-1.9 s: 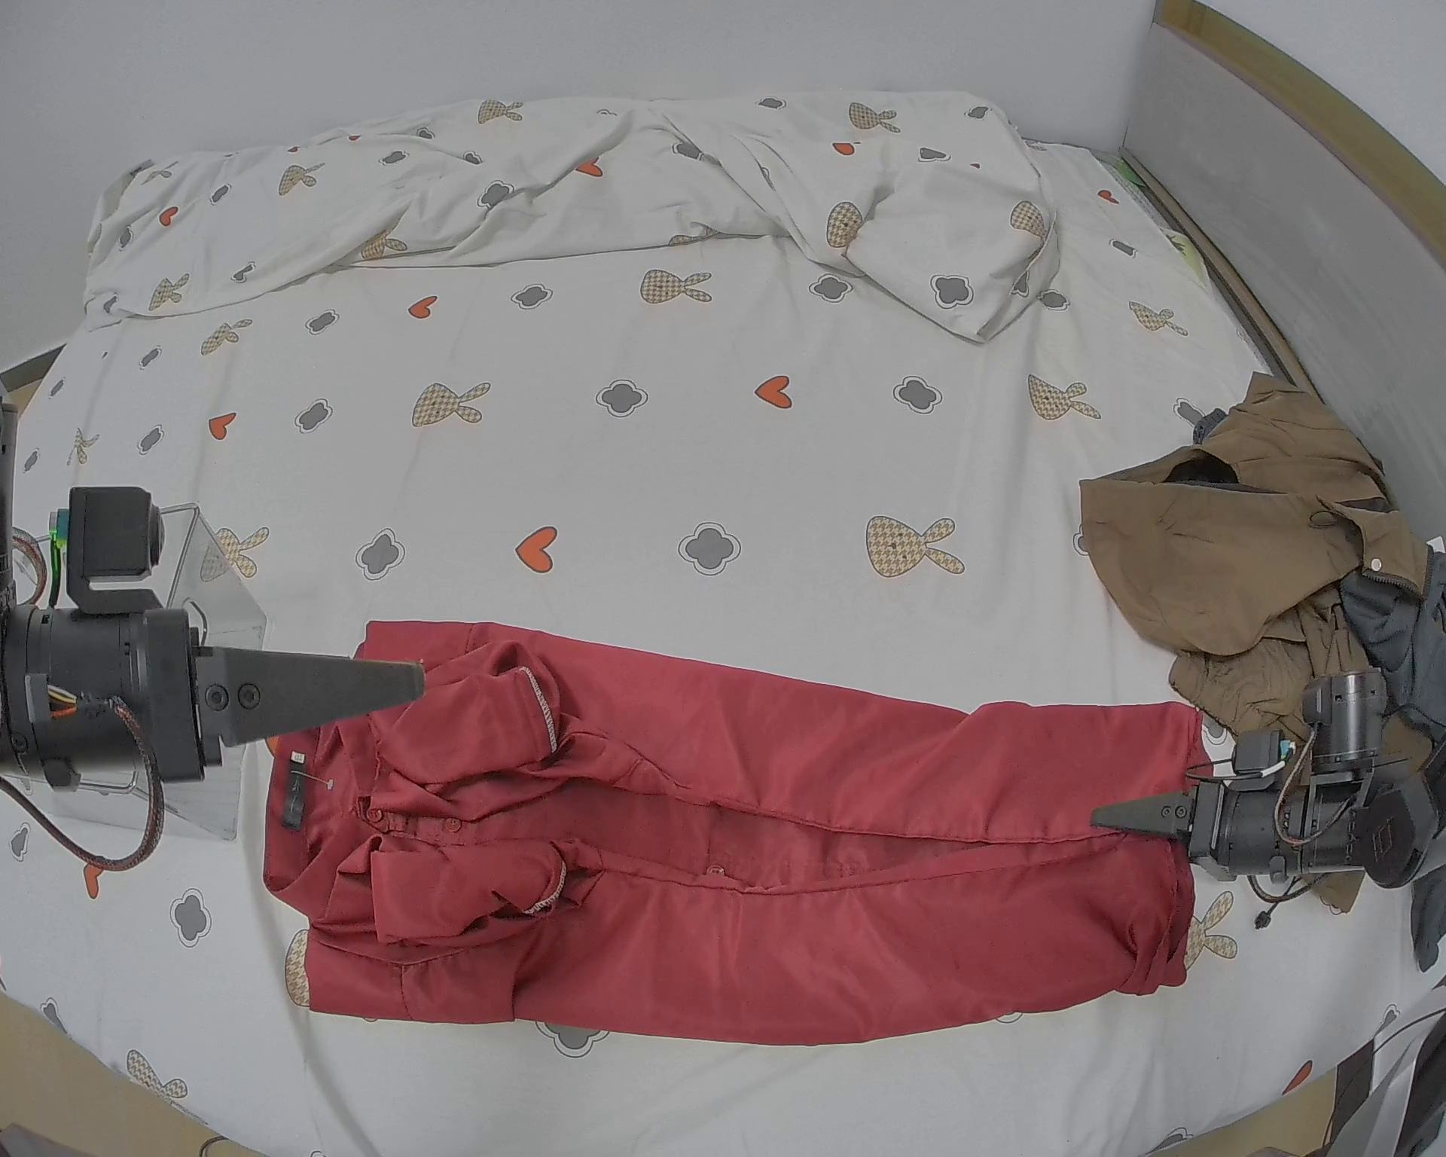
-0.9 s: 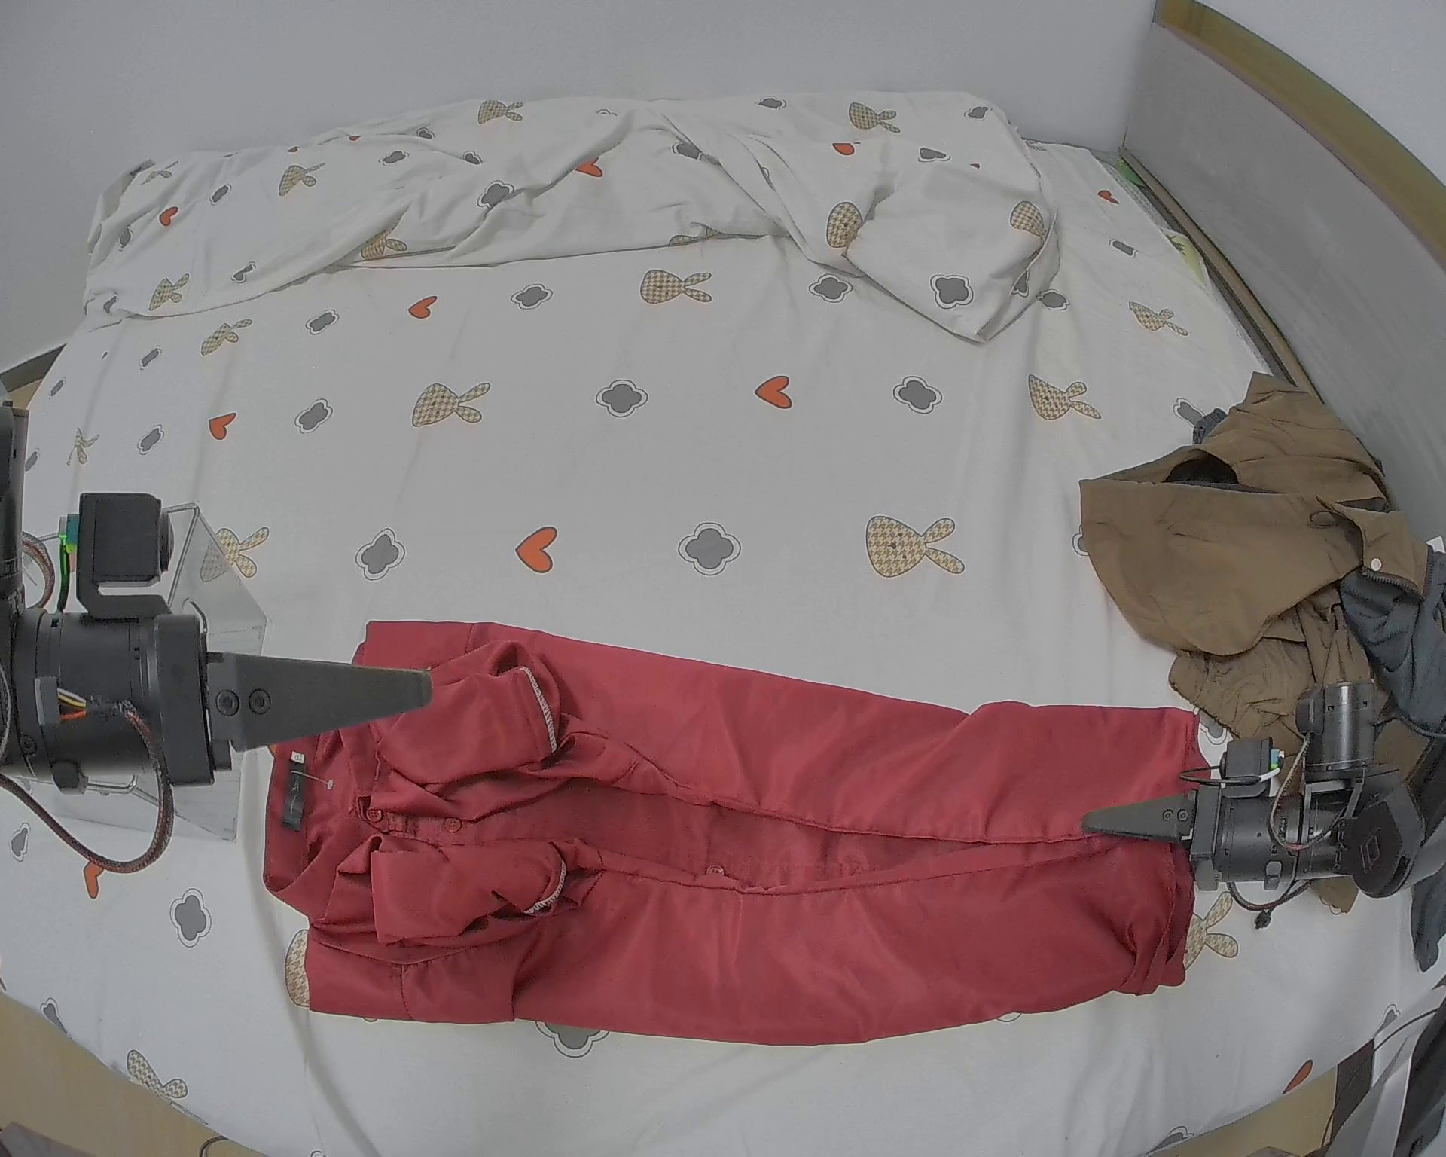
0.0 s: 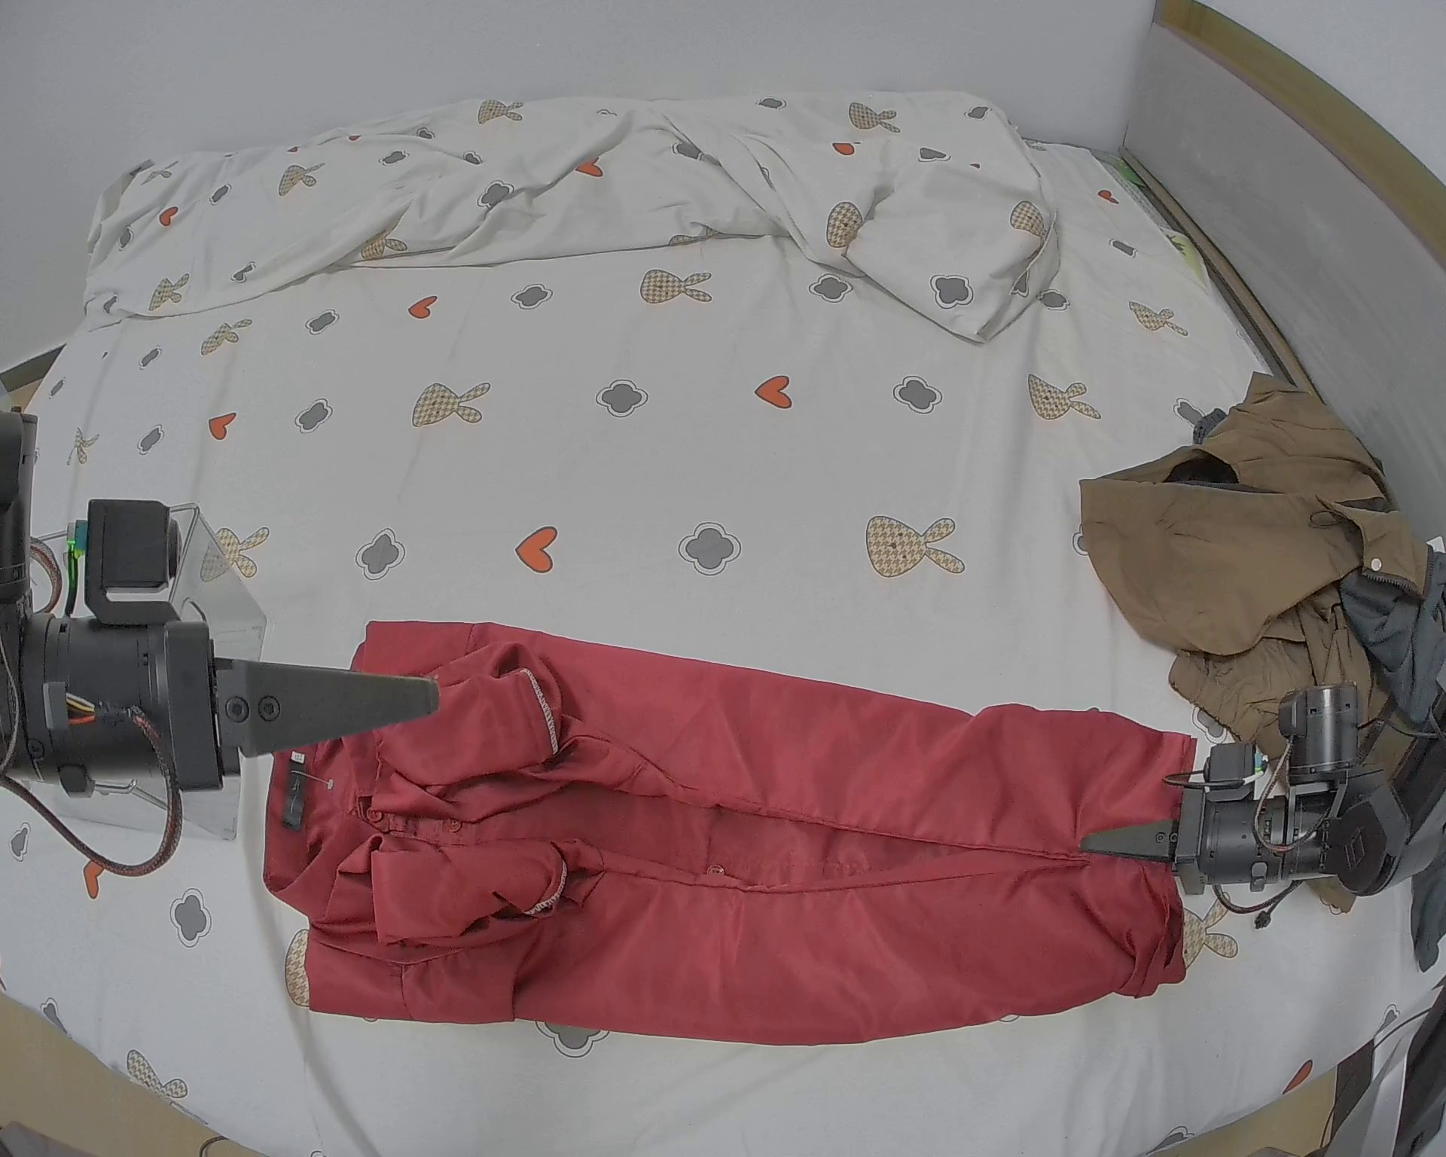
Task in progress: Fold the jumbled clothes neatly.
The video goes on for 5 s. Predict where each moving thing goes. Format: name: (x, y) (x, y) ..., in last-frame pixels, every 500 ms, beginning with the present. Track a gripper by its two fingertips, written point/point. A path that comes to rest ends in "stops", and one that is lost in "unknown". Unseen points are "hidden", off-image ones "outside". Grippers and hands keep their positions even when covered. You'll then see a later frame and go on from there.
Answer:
red shirt: (714, 843) (721, 843) (714, 850) (788, 837) (853, 834) (886, 835) (818, 830) (771, 830) (760, 837) stops
robot's left gripper: (365, 671)/(430, 681) (370, 675)/(435, 687) (373, 679)/(439, 692) (379, 682)/(445, 698) (385, 687)/(452, 704) stops
robot's right gripper: (1083, 841)/(1086, 843) (1108, 822)/(1110, 824) (1091, 866)/(1097, 865) (1194, 774)/(1201, 772) (1313, 777)/(1320, 775) (1260, 739)/(1266, 738) (943, 709)/(952, 709) (736, 809)/(747, 807) (607, 773)/(701, 767) (511, 777)/(674, 752) (525, 785)/(698, 730)

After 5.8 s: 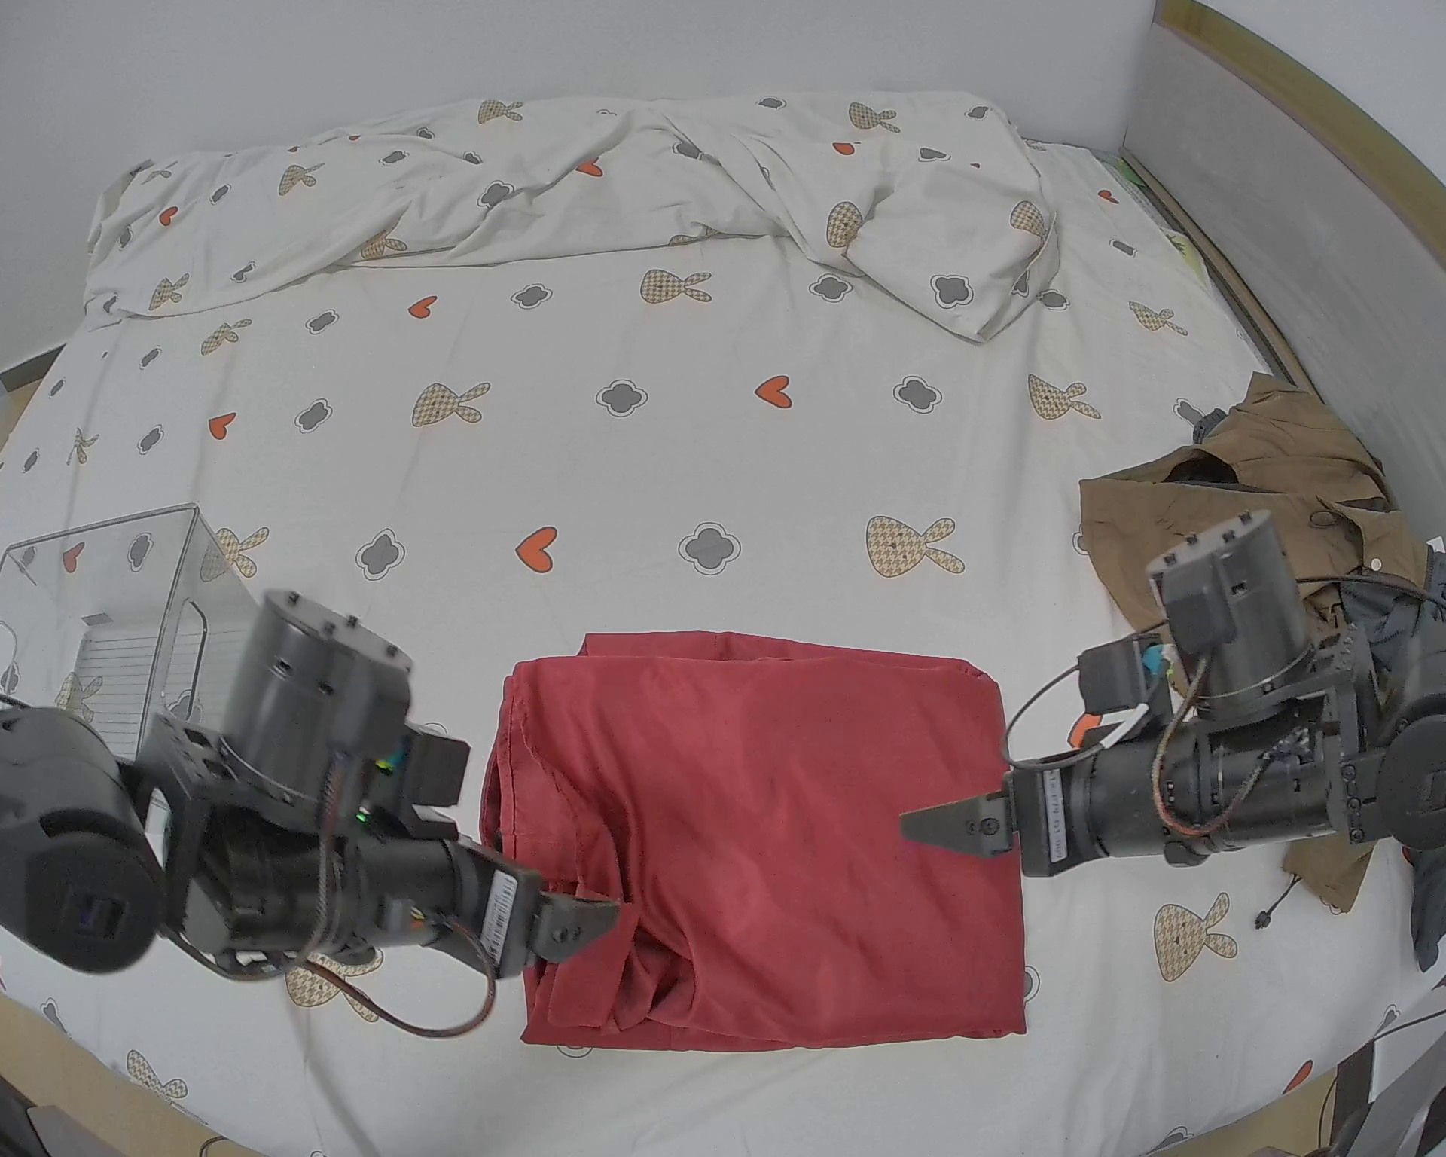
robot's left gripper: (480, 839)/(617, 899) (522, 915)/(656, 990) (439, 923)/(570, 991) (389, 915)/(518, 975) (357, 906)/(488, 967) (516, 938)/(608, 984) (481, 865)/(509, 895) (473, 885)/(496, 903) (474, 883)/(505, 893) (515, 873)/(541, 890) (586, 908)/(611, 938)
robot's right gripper: (904, 816)/(1023, 788) (987, 815)/(1088, 803) (984, 820)/(1083, 808) (985, 833)/(1084, 819) (987, 838)/(1086, 824) (990, 829)/(1084, 821) (1010, 773)/(1086, 788) (1007, 743)/(1049, 759) (985, 763)/(1026, 776) (977, 779)/(1019, 792) (971, 776)/(1008, 788)

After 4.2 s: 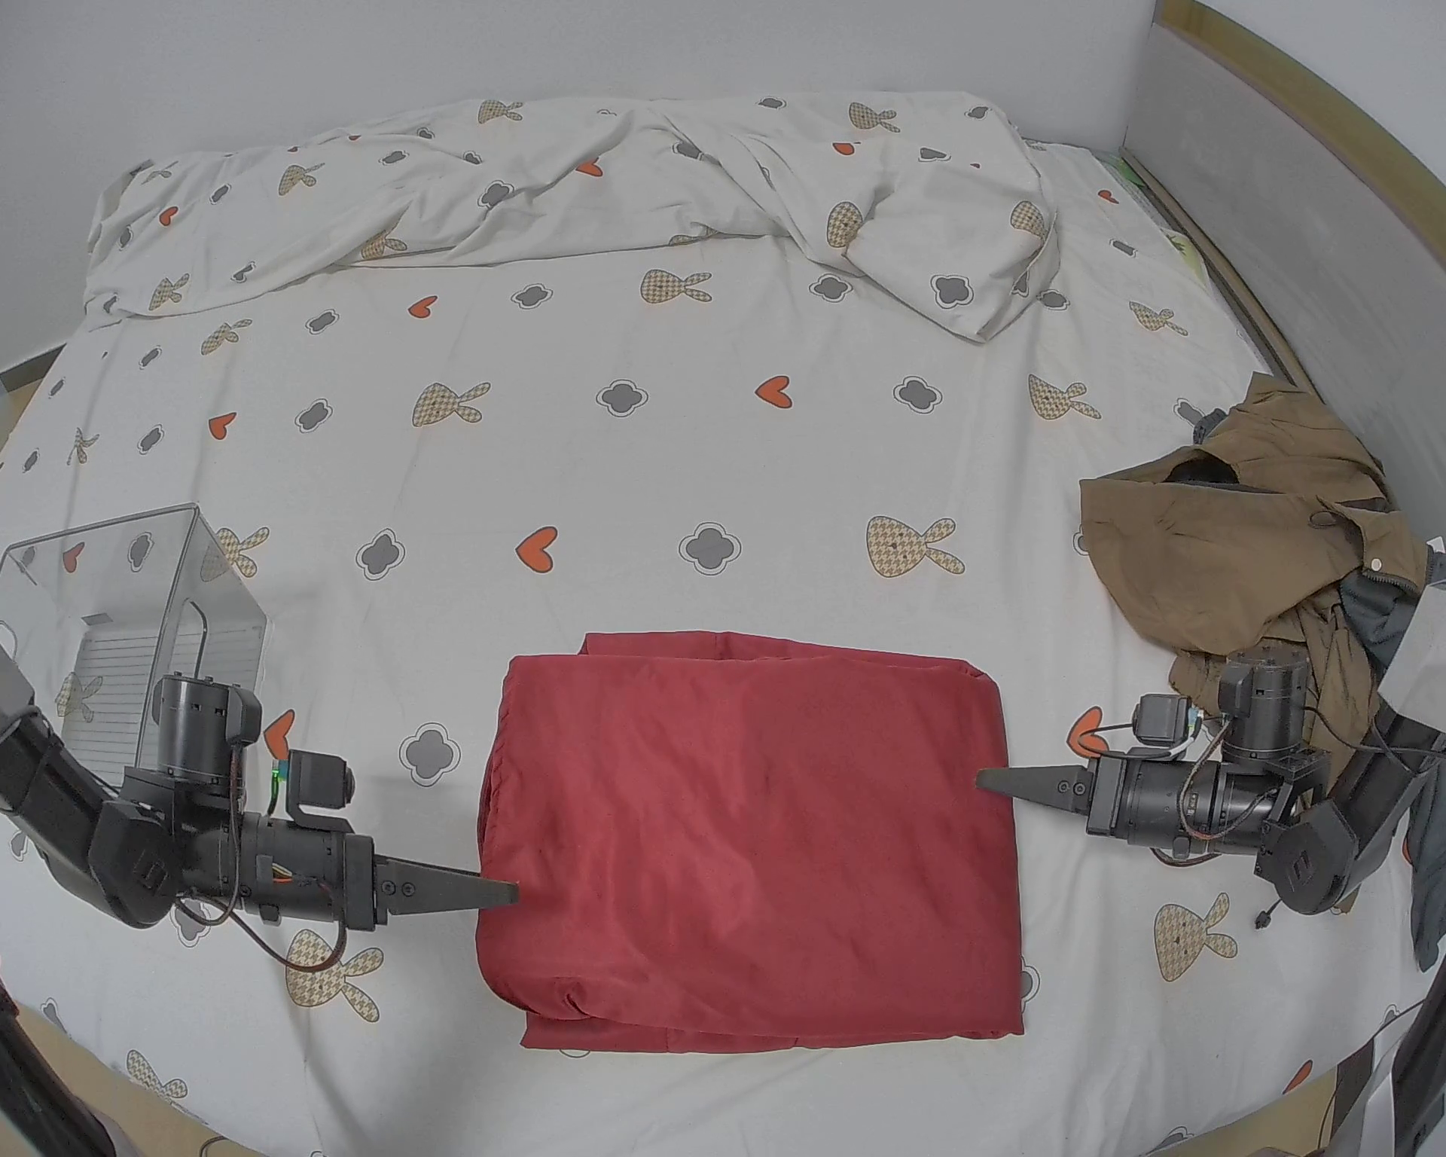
red shirt: (752, 843) (752, 843) (755, 843) (759, 843) (764, 845) (773, 850) (775, 852) (782, 852) (786, 854) stops
robot's left gripper: (483, 873)/(516, 885) (545, 888)/(570, 911) (597, 915)/(623, 947) (619, 914)/(646, 943) (647, 926)/(673, 961) (685, 934)/(713, 972) (695, 944)/(723, 980) (713, 936)/(742, 960) (733, 934)/(755, 962) (747, 958)/(750, 960) (751, 939)/(753, 941)
robot's right gripper: (980, 774)/(1021, 787) (975, 780)/(1016, 794) (972, 755)/(1001, 771) (958, 751)/(977, 765) (896, 736)/(912, 755) (843, 762)/(861, 775) (834, 769)/(852, 780) (831, 761)/(848, 776) (832, 760)/(849, 774) (839, 769)/(841, 771) (843, 767)/(845, 769)

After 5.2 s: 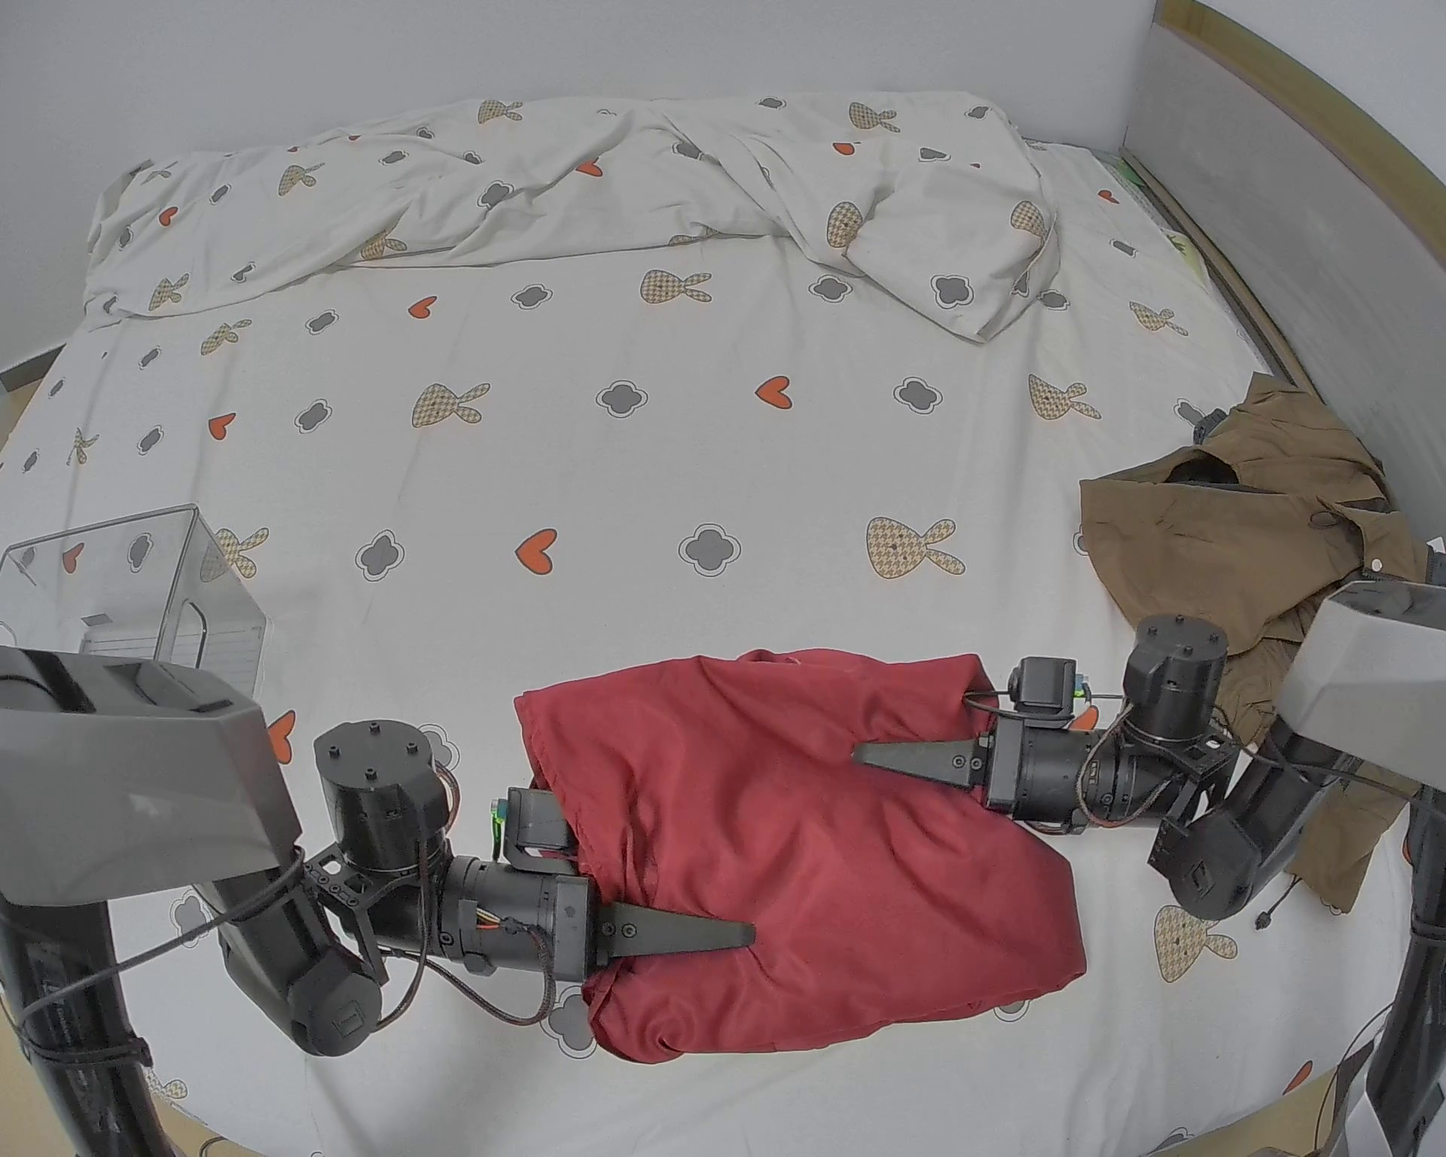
red shirt: (798, 850) (805, 777) (795, 691) (783, 652) (782, 662) (777, 669) (775, 671) stops
robot's left gripper: (746, 924)/(748, 926) (724, 878)/(726, 878) (684, 774)/(684, 768) (654, 721)/(652, 716) (654, 743)/(651, 740) (647, 758)/(644, 755) (646, 750)/(642, 746) stops
robot's right gripper: (856, 748)/(858, 750) (876, 622)/(879, 630) (904, 521)/(906, 533) (921, 445)/(922, 459) (921, 450)/(923, 464) stops

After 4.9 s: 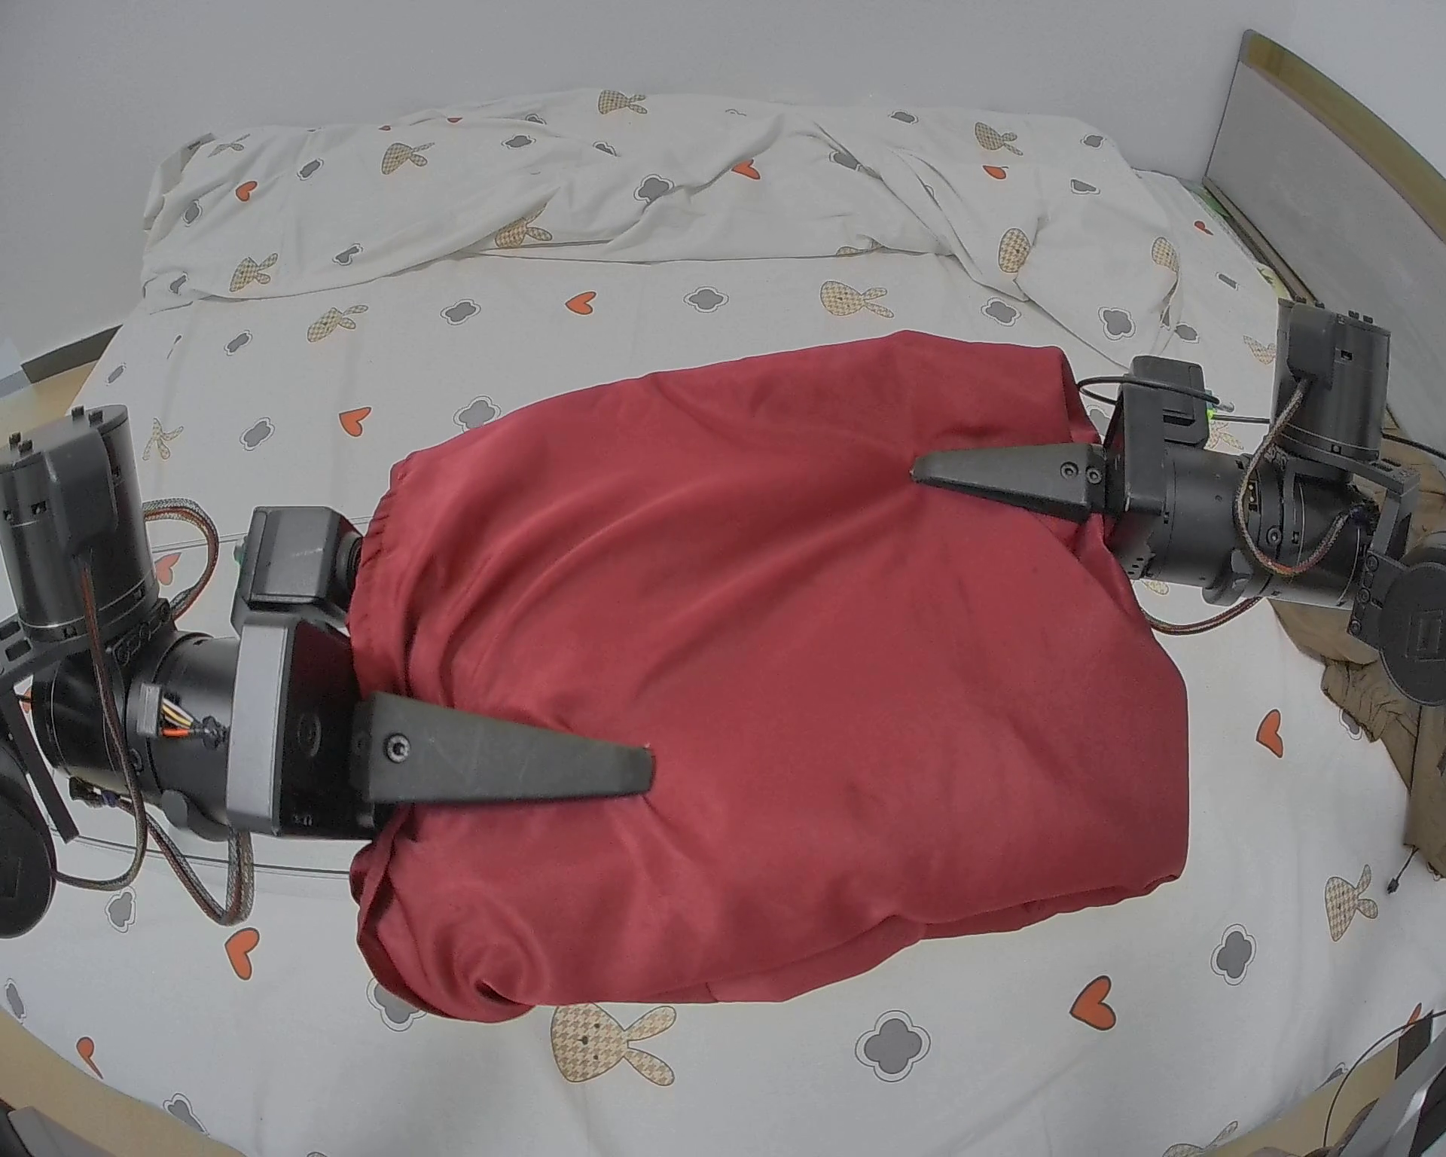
red shirt: (768, 676) (764, 680) (682, 633) (602, 589) (533, 583) (471, 604) (425, 612) (399, 615) (386, 632) (385, 627) (376, 618)
robot's left gripper: (637, 755)/(633, 752) (636, 763)/(632, 760) (528, 700)/(520, 690) (389, 623)/(375, 609) (319, 616)/(304, 602) (307, 644)/(298, 630) (278, 657)/(271, 643) (226, 655)/(216, 641) (240, 685)/(234, 671) (243, 659)/(239, 643) (227, 651)/(223, 635)
robot's right gripper: (924, 458)/(925, 472) (916, 461)/(918, 475) (828, 432)/(831, 448) (711, 344)/(715, 366) (620, 351)/(626, 374) (506, 433)/(516, 451) (429, 445)/(439, 462) (414, 417)/(425, 436) (412, 464)/(423, 479) (409, 501)/(419, 515) (355, 466)/(367, 482)

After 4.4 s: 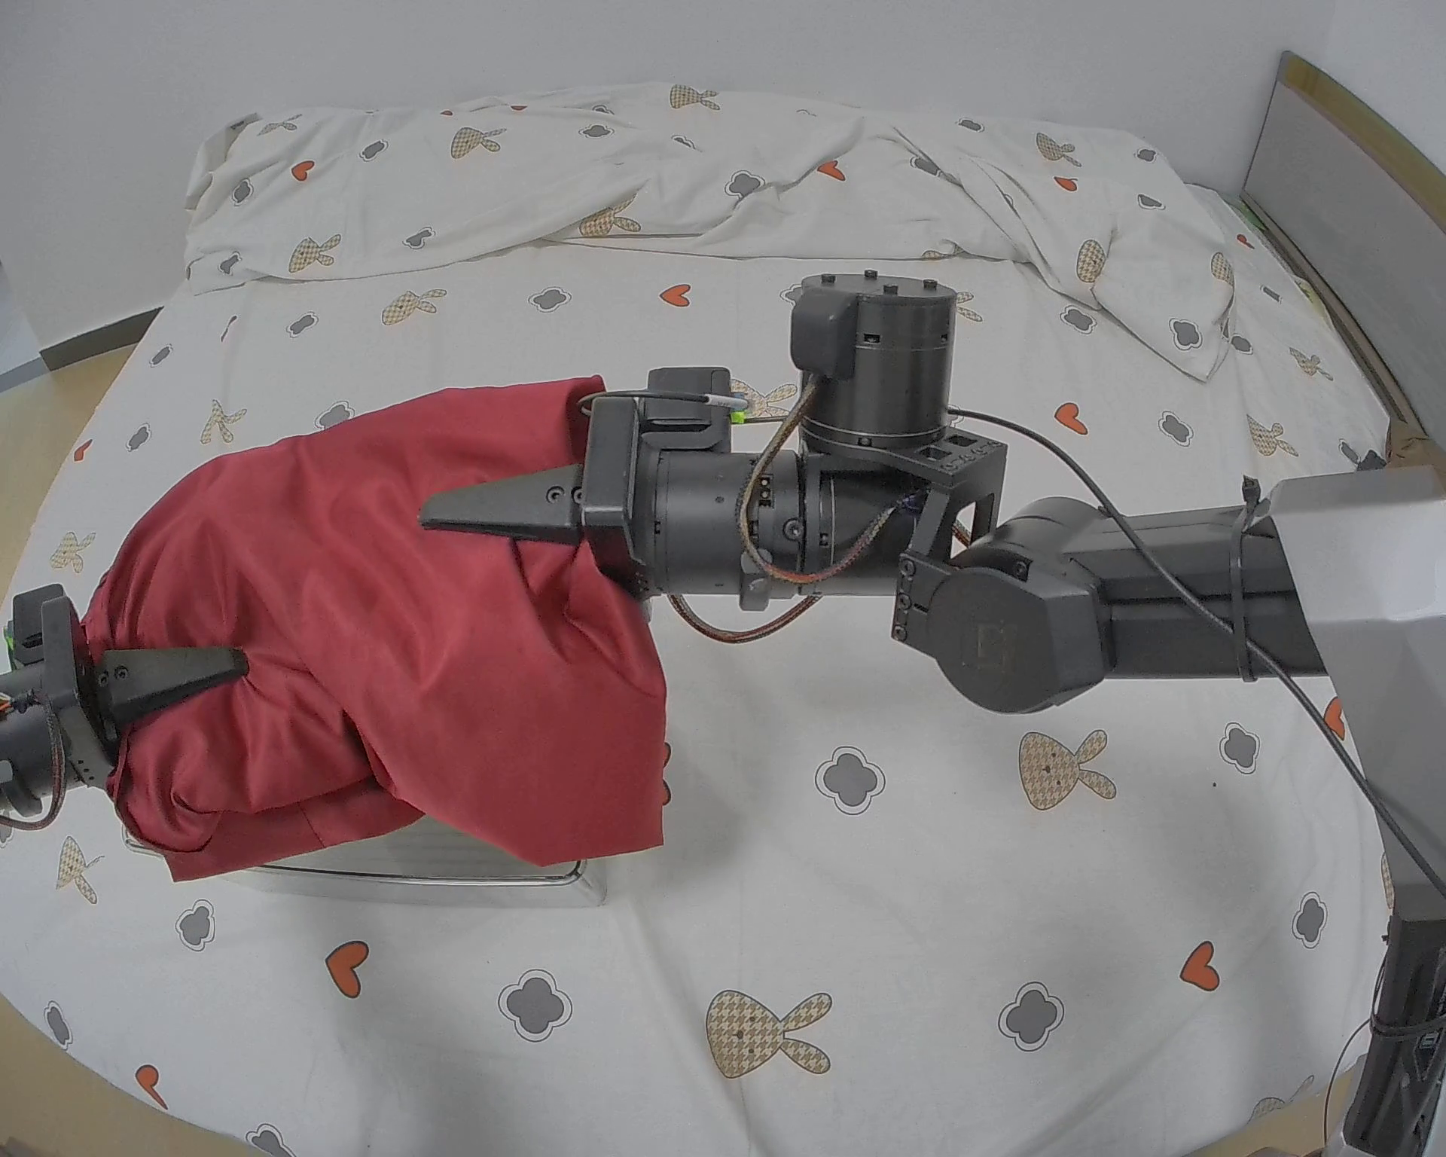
red shirt: (386, 628) (378, 620) (369, 611) (355, 602) (337, 592) (334, 599) (331, 606) (343, 624) (377, 658) stops
robot's left gripper: (245, 665)/(242, 650) (228, 648)/(224, 633) (236, 657)/(233, 641) (237, 628)/(235, 612) (212, 604)/(210, 587) (188, 594)/(185, 577) (189, 608)/(185, 592) (231, 644)/(230, 629) (274, 705)/(269, 609) (263, 693)/(256, 598) (255, 698)/(258, 634)
robot's right gripper: (418, 497)/(428, 511) (359, 472)/(371, 488) (385, 481)/(396, 495) (390, 491)/(400, 504) (343, 488)/(354, 502) (315, 468)/(327, 483) (321, 474)/(332, 488) (355, 508)/(366, 521) (362, 487)/(405, 540) (353, 463)/(431, 561) (362, 507)/(467, 568)

